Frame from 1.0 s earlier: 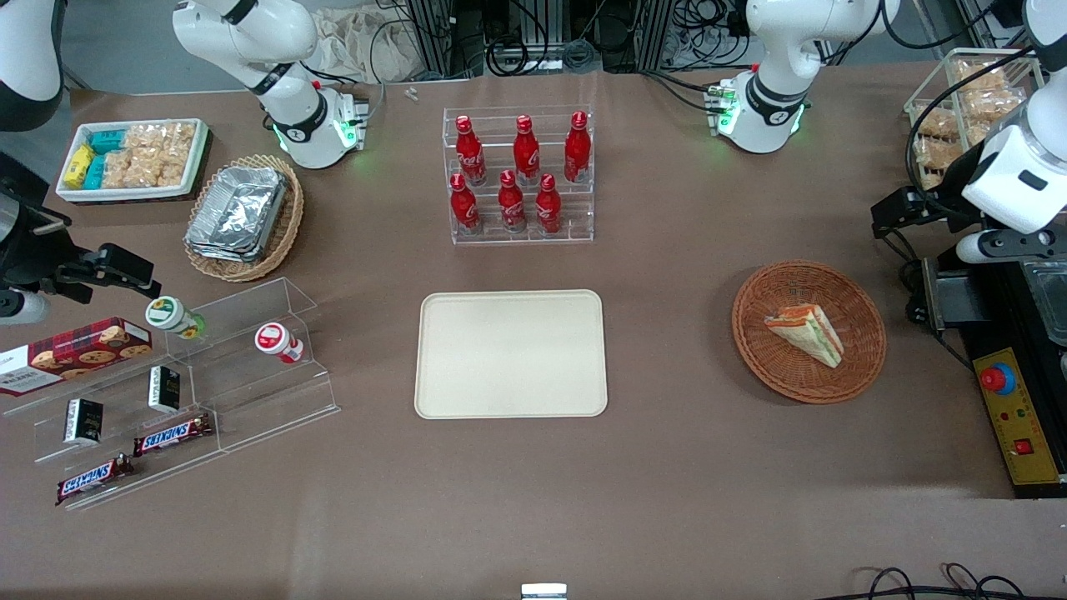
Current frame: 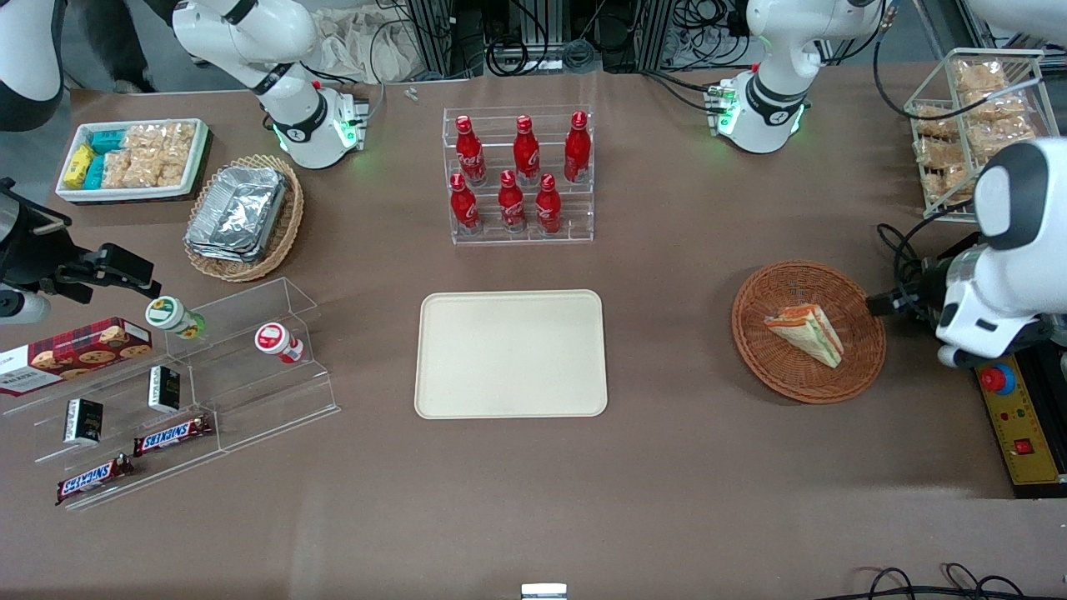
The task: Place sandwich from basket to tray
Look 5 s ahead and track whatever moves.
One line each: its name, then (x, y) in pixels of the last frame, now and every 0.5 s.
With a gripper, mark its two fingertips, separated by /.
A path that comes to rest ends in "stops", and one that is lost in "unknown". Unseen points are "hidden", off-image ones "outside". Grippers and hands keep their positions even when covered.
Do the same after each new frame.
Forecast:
triangular sandwich: (807, 332) (807, 332) (807, 332) (817, 324) (806, 307) (715, 298) (611, 320) (587, 337) (575, 342) stops
gripper: (872, 303)/(926, 283) (825, 351)/(856, 316) (800, 343)/(825, 308) (799, 338)/(810, 321) (842, 282)/(850, 274) (728, 260)/(739, 259) (596, 299)/(606, 299) (572, 329)/(582, 329) (556, 337)/(594, 336) (625, 319)/(680, 307) (764, 286)/(826, 276)

